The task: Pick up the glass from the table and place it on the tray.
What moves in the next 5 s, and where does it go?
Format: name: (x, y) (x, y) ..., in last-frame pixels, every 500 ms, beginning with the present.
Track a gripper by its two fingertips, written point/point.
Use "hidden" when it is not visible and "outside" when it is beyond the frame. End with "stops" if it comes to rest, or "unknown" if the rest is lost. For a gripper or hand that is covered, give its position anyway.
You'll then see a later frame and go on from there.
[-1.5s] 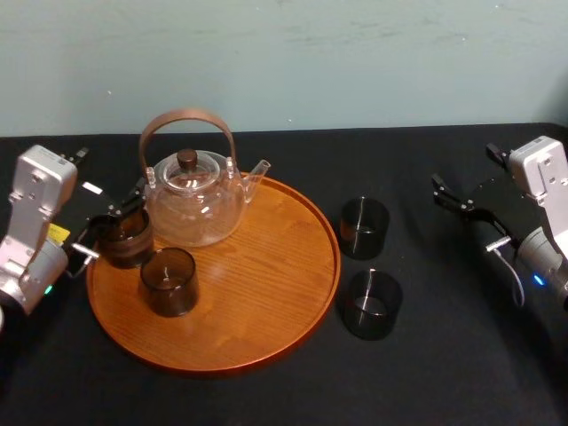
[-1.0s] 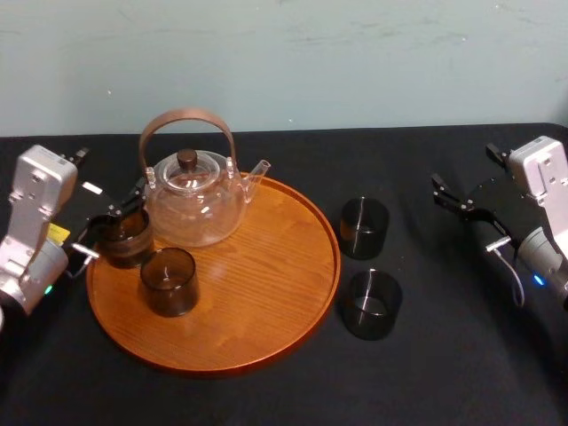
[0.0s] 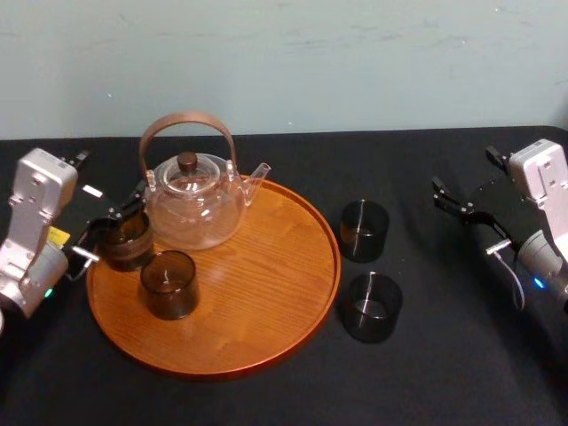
robot's right gripper: (437, 172)/(488, 146) (437, 172)/(488, 146) (429, 181)/(480, 153) (391, 226)/(441, 190) (363, 267)/(409, 229) (360, 290)/(405, 253) (363, 301)/(407, 265) (358, 311)/(400, 276) stops

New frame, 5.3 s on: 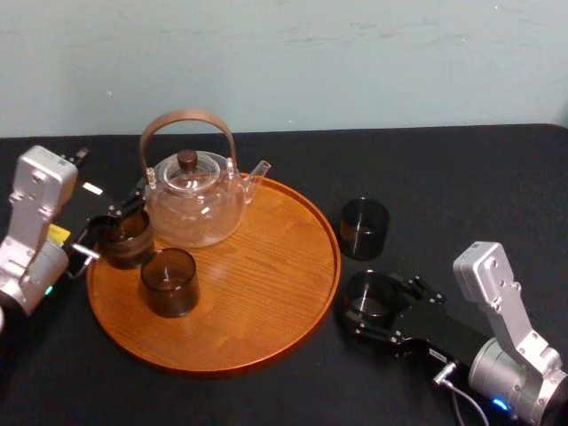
smoky glass cup: (369, 305) (370, 303) (370, 302) (364, 295) (325, 276) (280, 276) (265, 289) (264, 301) stops
robot's right gripper: (350, 310)/(391, 277) (342, 309)/(382, 276) (344, 307)/(380, 278) (343, 297)/(379, 267) (300, 278)/(336, 244) (248, 280)/(282, 244) (237, 294)/(271, 258) (237, 305)/(270, 270) (236, 308)/(269, 273) (236, 306)/(273, 267) (257, 270)/(297, 228)

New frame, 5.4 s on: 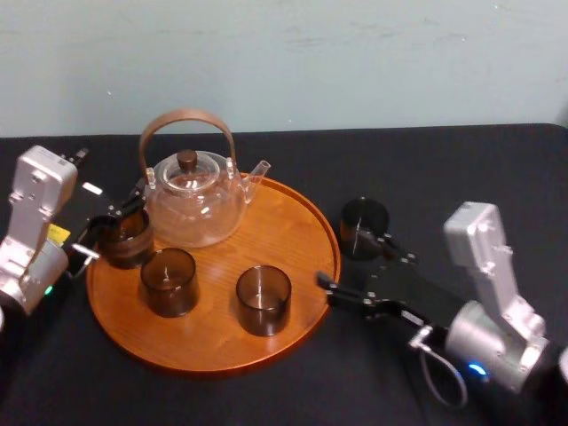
smoky glass cup: (364, 229) (364, 229) (364, 229) (364, 229) (364, 229) (364, 229) (364, 229) (364, 229) (365, 229) (362, 218) (340, 207)
robot's right gripper: (314, 268)/(356, 233) (378, 260)/(421, 233) (379, 241)/(422, 219) (361, 234)/(402, 212) (352, 231)/(392, 209) (345, 227)/(385, 205) (342, 226)/(381, 203) (344, 225)/(380, 204) (345, 225)/(380, 204) (347, 214)/(383, 193) (321, 205)/(358, 179)

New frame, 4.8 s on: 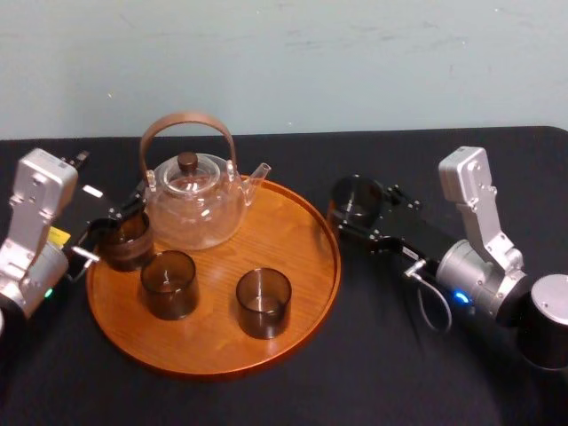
smoky glass cup: (355, 207) (319, 209) (298, 221) (292, 235) (291, 239) stops
robot's right gripper: (336, 205)/(373, 181) (298, 211)/(333, 183) (276, 225)/(309, 196) (271, 239)/(303, 211) (270, 244)/(302, 215) (270, 246)/(305, 214) (272, 232)/(308, 200) (294, 202)/(333, 169) (380, 190)/(424, 164) (415, 196)/(461, 174) (415, 196)/(460, 174)

